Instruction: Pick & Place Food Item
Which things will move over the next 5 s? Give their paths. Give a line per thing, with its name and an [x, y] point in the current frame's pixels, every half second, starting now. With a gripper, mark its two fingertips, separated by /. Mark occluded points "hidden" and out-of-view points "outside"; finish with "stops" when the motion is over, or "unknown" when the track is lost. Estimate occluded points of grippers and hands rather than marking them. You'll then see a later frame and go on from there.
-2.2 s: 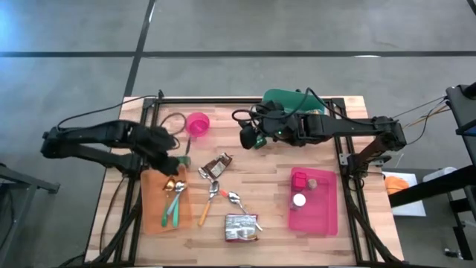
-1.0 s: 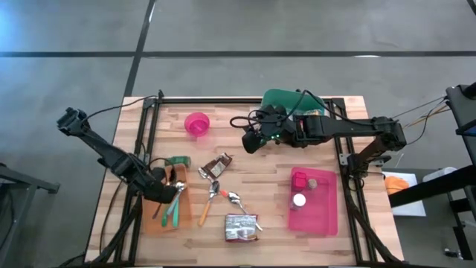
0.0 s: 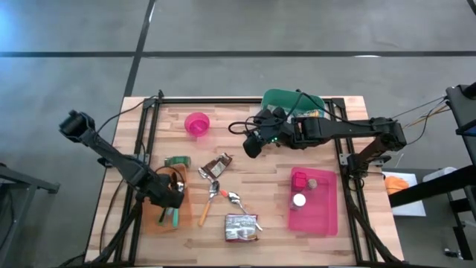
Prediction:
robot's left gripper: [167, 206]/[167, 206] [167, 206]/[168, 206] [163, 207]/[169, 208] [164, 206]/[175, 209] [174, 195]/[182, 195] [187, 170]/[193, 171] [189, 168]/[195, 172] stops
robot's right gripper: [244, 132]/[253, 123] [244, 132]/[253, 123] [244, 132]/[253, 123] [244, 134]/[252, 124] [246, 132]/[255, 124] [240, 155]/[247, 148] [243, 183]/[248, 174] [249, 208]/[254, 198] [243, 198]/[252, 192] [249, 155]/[259, 150] [252, 145]/[263, 138]

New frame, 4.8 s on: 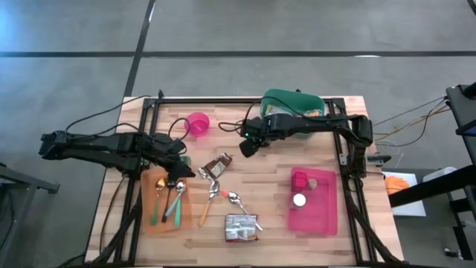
green box with black lid: [257, 138] [257, 138] [257, 138] [257, 139] [257, 139] [257, 140] [257, 140] [251, 139] [235, 142] [219, 162] [210, 171]
robot's left gripper: [191, 171]/[195, 176] [191, 171]/[195, 176] [192, 170]/[196, 176] [192, 170]/[196, 175] [191, 171]/[195, 176] [191, 172]/[194, 178] [191, 172]/[194, 178] [191, 172]/[194, 178] [191, 170]/[194, 176] [193, 143]/[194, 157] [197, 152]/[194, 170]
robot's right gripper: [252, 146]/[262, 140] [253, 147]/[267, 139] [253, 145]/[267, 137] [250, 144]/[264, 136] [245, 140]/[258, 132] [248, 140]/[262, 132] [250, 139]/[259, 134] [245, 140]/[254, 134] [225, 140]/[234, 133] [216, 168]/[220, 162] [206, 171]/[210, 167]

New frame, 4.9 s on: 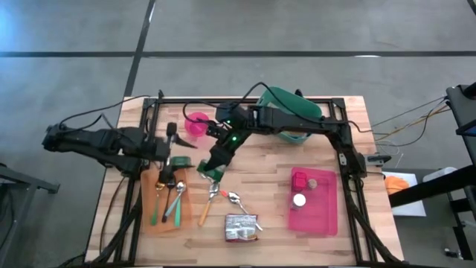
green box with black lid: [211, 170] [207, 172] [203, 172] [198, 171] [193, 168] [190, 152] [187, 136] [189, 134] [191, 134] [195, 133] [200, 134]
robot's left gripper: [198, 148]/[195, 165] [204, 158]/[200, 176] [207, 167]/[205, 176] [204, 168]/[202, 177] [197, 166]/[194, 174] [187, 143]/[185, 150] [188, 129]/[187, 136] [189, 129]/[188, 137] [194, 130]/[193, 137] [194, 129]/[193, 137] [193, 126]/[191, 140]
robot's right gripper: [206, 171]/[210, 167] [202, 172]/[205, 167] [202, 173]/[204, 168] [199, 176]/[200, 170] [197, 178]/[197, 169] [197, 146]/[200, 130] [200, 146]/[203, 126] [199, 142]/[202, 122] [196, 143]/[201, 123] [198, 138]/[200, 130] [199, 137]/[201, 131]

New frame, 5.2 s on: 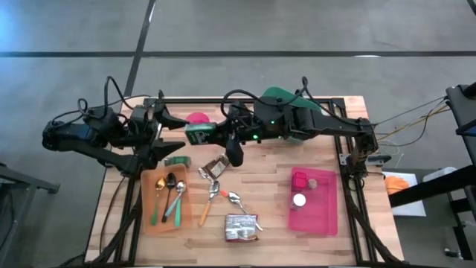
green box with black lid: [202, 134] [240, 144] [263, 153] hidden hidden hidden hidden hidden hidden hidden hidden
robot's right gripper: [206, 138]/[207, 132] [242, 149]/[245, 145] [260, 154]/[264, 150] [271, 168]/[275, 164] [292, 208]/[294, 202] [310, 222]/[312, 216] [302, 219]/[304, 214] [299, 219]/[301, 214] [299, 219]/[301, 214] [297, 223]/[300, 217] [297, 226]/[301, 218]

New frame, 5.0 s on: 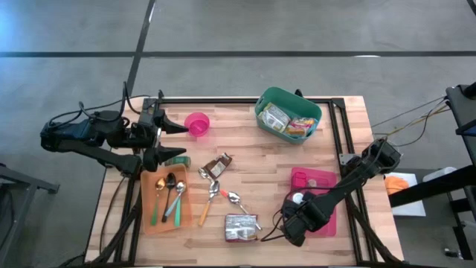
robot's left gripper: [189, 130]/[186, 150] [189, 132]/[187, 152] [189, 133]/[187, 153] [191, 133]/[196, 148] [198, 136]/[205, 151] [188, 138]/[197, 150] [180, 148]/[189, 159] [180, 149]/[187, 161] stops
robot's right gripper: [297, 225]/[301, 217] [295, 231]/[303, 218] [295, 231]/[305, 216] [285, 227]/[295, 211] [267, 190]/[281, 176] [249, 170]/[254, 152] [244, 177]/[250, 161] [237, 196]/[246, 182] [236, 207]/[245, 194] [239, 207]/[245, 197] [244, 199]/[244, 199]

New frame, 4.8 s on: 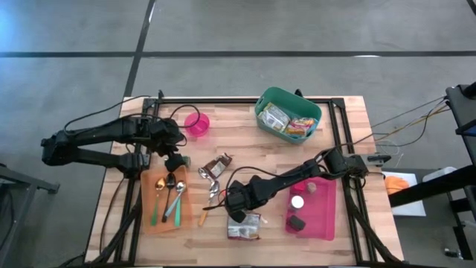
silver spoon: [247, 206] [248, 203] [237, 173] [224, 141] [211, 125] [205, 123] [206, 122] [206, 122] [204, 124] [202, 127] [200, 130]
robot's left gripper: [178, 151]/[185, 163] [177, 151]/[185, 163] [182, 148]/[189, 160] [198, 145]/[200, 158] [207, 133]/[207, 145] [217, 135]/[217, 146] [217, 136]/[217, 138] [217, 137]/[217, 137] [217, 139]/[217, 139] [214, 141]/[214, 141] [198, 147]/[198, 147]
robot's right gripper: [243, 201]/[245, 198] [242, 198]/[242, 198] [232, 175]/[232, 175] [224, 137]/[224, 137] [206, 122]/[207, 122] [204, 122]/[205, 122] [203, 123]/[203, 123] [203, 123]/[203, 123] [203, 124]/[203, 124] [198, 135]/[204, 124] [204, 141]/[212, 129]

